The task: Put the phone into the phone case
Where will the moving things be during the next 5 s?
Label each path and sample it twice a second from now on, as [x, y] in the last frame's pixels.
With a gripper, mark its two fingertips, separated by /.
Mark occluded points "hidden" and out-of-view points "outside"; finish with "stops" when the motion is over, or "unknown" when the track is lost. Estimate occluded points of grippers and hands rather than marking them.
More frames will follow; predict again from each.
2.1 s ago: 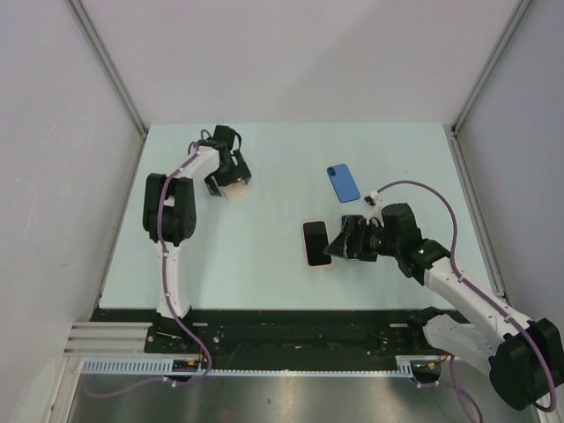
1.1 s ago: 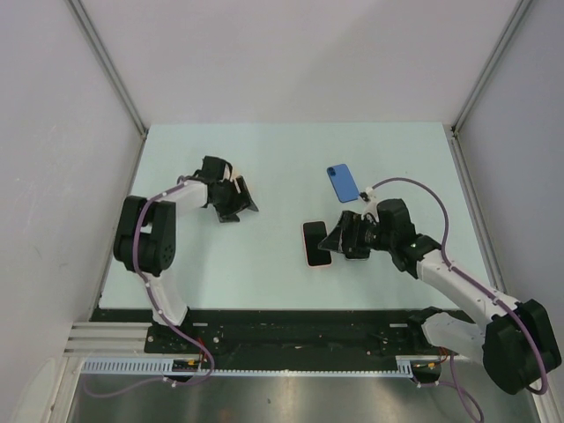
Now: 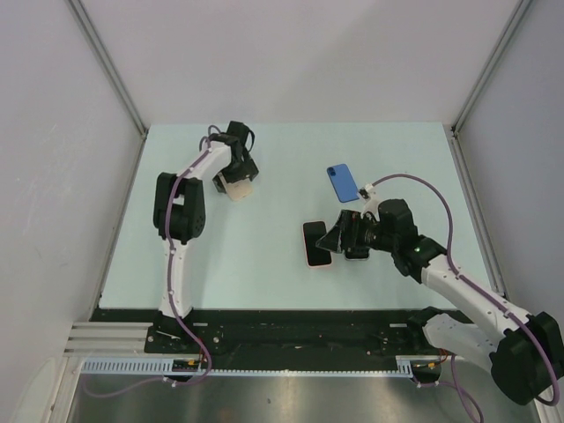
beige phone case: [233, 182] [234, 186] [238, 196] [264, 231] [274, 245] [275, 246] [282, 242] [275, 246] stops
robot's left gripper: [226, 191]/[248, 181] [227, 195]/[248, 185] [233, 209]/[252, 199] [259, 252]/[274, 244] [267, 265]/[278, 258] [269, 263]/[279, 257] [241, 244]/[263, 239] [212, 244]/[238, 236] stops
robot's right gripper: [318, 243]/[335, 244] [324, 240]/[341, 240] [323, 239]/[339, 241] [308, 225]/[321, 232] [281, 237]/[292, 244] [276, 239]/[276, 239] [281, 235]/[281, 235] [264, 242]/[266, 242] [267, 242]/[279, 242] [315, 183]/[342, 180] [335, 183]/[359, 176]

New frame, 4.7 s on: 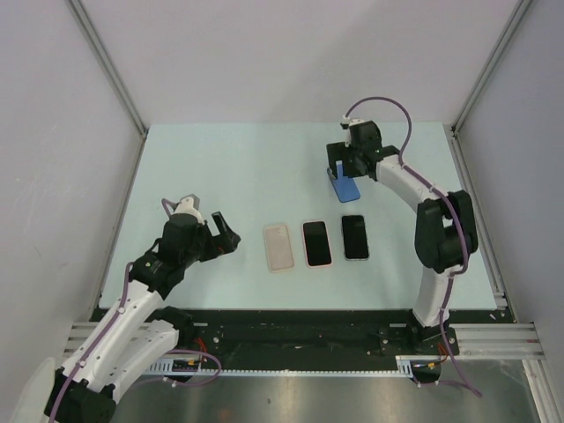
blue phone: [344, 182] [344, 182] [344, 182] [342, 182] [327, 190] [294, 213] [266, 234] [265, 236] [267, 237] [265, 237] [263, 235]
robot's left gripper: [211, 245]/[238, 237] [213, 246]/[240, 238] [214, 246]/[240, 238] [216, 246]/[242, 238] [221, 244]/[243, 235] [236, 217]/[249, 208] [244, 217]/[254, 209] [246, 219]/[251, 216] [253, 220]/[253, 220] [249, 222]/[249, 222] [247, 220]/[247, 220]
robot's right gripper: [332, 176]/[358, 171] [334, 185]/[357, 177] [336, 189]/[357, 181] [337, 188]/[354, 182] [321, 191]/[337, 189] [284, 216]/[298, 210] [261, 243]/[274, 232] [260, 242]/[273, 230] [259, 244]/[277, 229] [257, 245]/[274, 228] [260, 249]/[269, 240]

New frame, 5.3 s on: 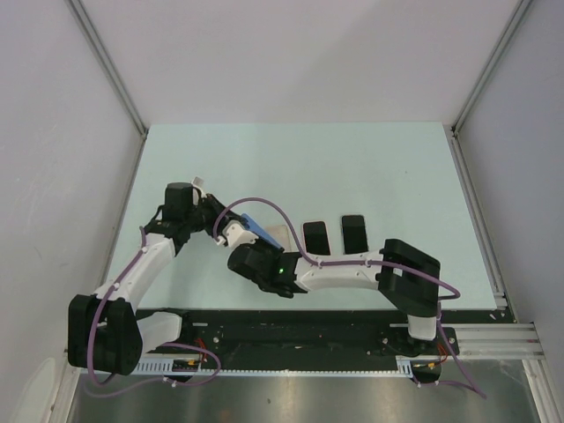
blue phone: [262, 234] hidden [279, 230] [280, 236] [280, 242] [276, 243] [274, 244] [276, 247] stops
robot's left gripper: [244, 222]/[245, 220] [231, 206]/[248, 193] [236, 222]/[236, 222] [251, 244]/[251, 244] [261, 252]/[261, 252] [262, 256]/[262, 256] [263, 256]/[263, 256] [260, 260]/[260, 260] [256, 253]/[262, 251] [263, 255]/[268, 253] [267, 253]/[267, 253]
robot's right gripper: [267, 241]/[267, 241] [274, 244]/[274, 244] [287, 240]/[287, 240] [287, 245]/[287, 245] [286, 248]/[286, 248] [279, 250]/[279, 250] [277, 250]/[277, 250] [281, 254]/[285, 256] [285, 250]/[293, 252] [285, 251]/[296, 253] [279, 249]/[291, 252]

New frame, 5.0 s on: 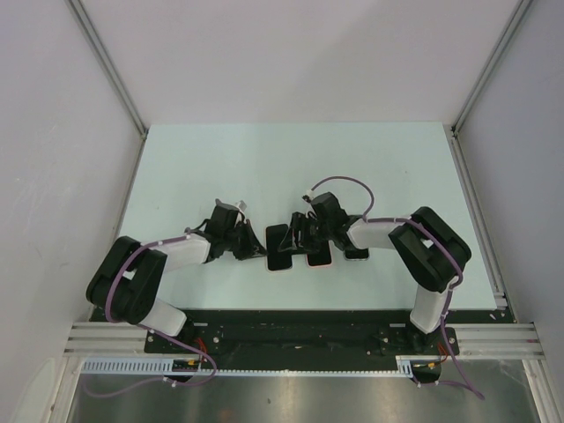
beige phone case: [279, 248] [277, 247] [276, 247] [276, 248] [276, 248] [277, 247] [275, 246] [270, 239] [266, 236] [264, 240] [263, 242]
blue phone: [279, 248] [277, 247] [276, 247] [276, 247] [276, 247] [277, 247] [275, 245] [270, 239] [266, 236] [264, 240] [263, 242]
robot's left gripper: [267, 253]/[267, 253] [266, 254]/[266, 254] [265, 254]/[265, 254] [265, 254]/[265, 254] [265, 256]/[268, 254] [266, 258]/[269, 256] [261, 255]/[271, 251] [255, 249]/[267, 245] [260, 248]/[267, 244] stops
robot's right gripper: [279, 249]/[291, 252] [279, 247]/[289, 251] [279, 246]/[287, 251] [277, 247]/[282, 251] [280, 249]/[282, 250] [279, 248]/[283, 251] [282, 249]/[282, 249] [278, 241]/[278, 241] [276, 240]/[276, 240] [274, 245]/[274, 249] [274, 258]/[275, 259]

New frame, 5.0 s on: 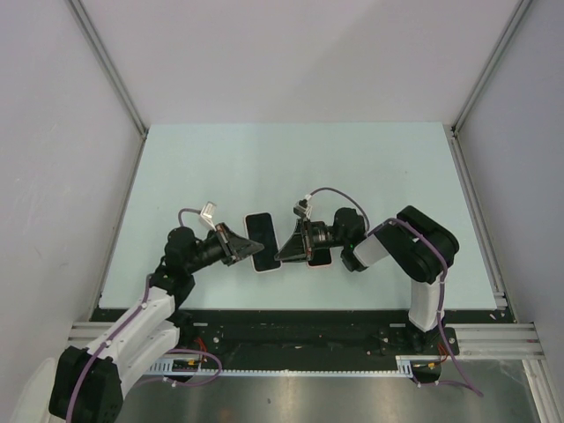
beige phone case: [263, 242] [260, 244] [267, 254] [270, 257] [271, 256] [272, 254] [272, 252] [273, 253] [275, 250] [281, 246] [283, 247]
blue phone: [263, 242] [260, 244] [267, 254] [270, 257] [271, 256] [272, 254] [272, 252] [273, 253] [275, 250] [281, 246] [283, 247]
robot's left gripper: [262, 245]/[262, 245] [259, 246]/[259, 246] [266, 258]/[266, 258] [268, 261]/[269, 261] [269, 260]/[269, 259] [270, 259]/[271, 259] [271, 257]/[271, 257] [271, 257]/[271, 257] [272, 258]/[272, 258] [283, 248]/[283, 247] [275, 249]/[286, 240]
robot's right gripper: [274, 258]/[275, 259] [272, 254]/[274, 256] [276, 243]/[282, 241] [277, 240]/[280, 239] [282, 239]/[282, 239] [280, 237]/[283, 236] [278, 229]/[280, 229] [282, 228]/[282, 228] [291, 215]/[306, 214] [316, 211]/[337, 215] [325, 217]/[347, 221]

